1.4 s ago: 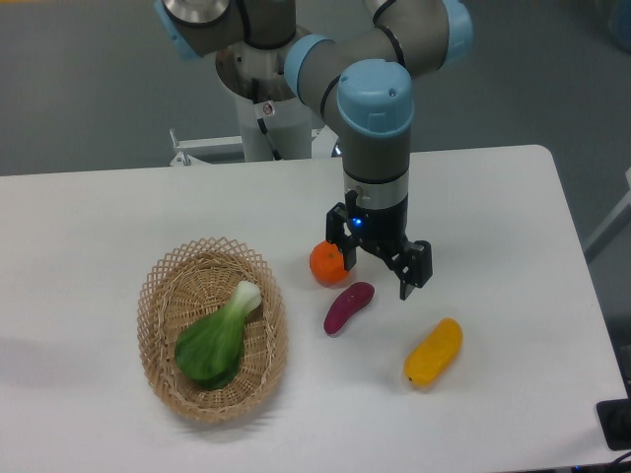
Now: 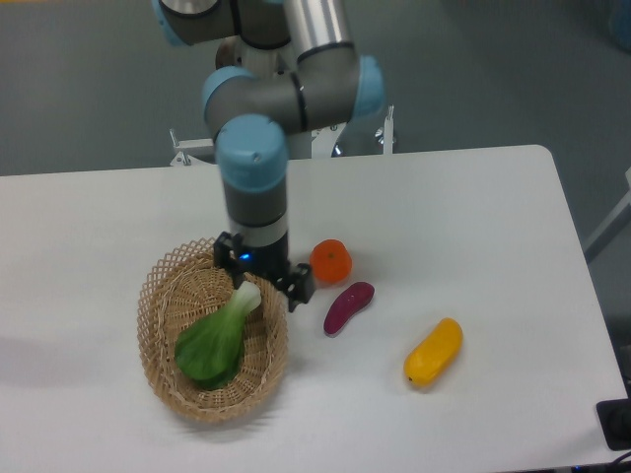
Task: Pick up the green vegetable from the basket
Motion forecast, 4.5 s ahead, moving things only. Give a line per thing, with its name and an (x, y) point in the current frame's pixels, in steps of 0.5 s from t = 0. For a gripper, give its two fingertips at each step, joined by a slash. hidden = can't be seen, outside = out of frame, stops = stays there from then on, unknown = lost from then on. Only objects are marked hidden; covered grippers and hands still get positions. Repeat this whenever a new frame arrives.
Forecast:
green bok choy: (217, 338) (217, 339) (217, 341) (218, 344) (223, 341) (268, 330) (405, 291) (435, 279) (464, 267) (480, 260)
gripper: (290, 305)/(239, 284) (260, 323)/(216, 299) (258, 325)/(216, 301) (247, 322)/(233, 314) (247, 317)/(233, 310) (297, 303)/(282, 295) (434, 265)/(417, 257) (499, 234)/(482, 227) (506, 234)/(488, 227) (508, 234)/(490, 227)

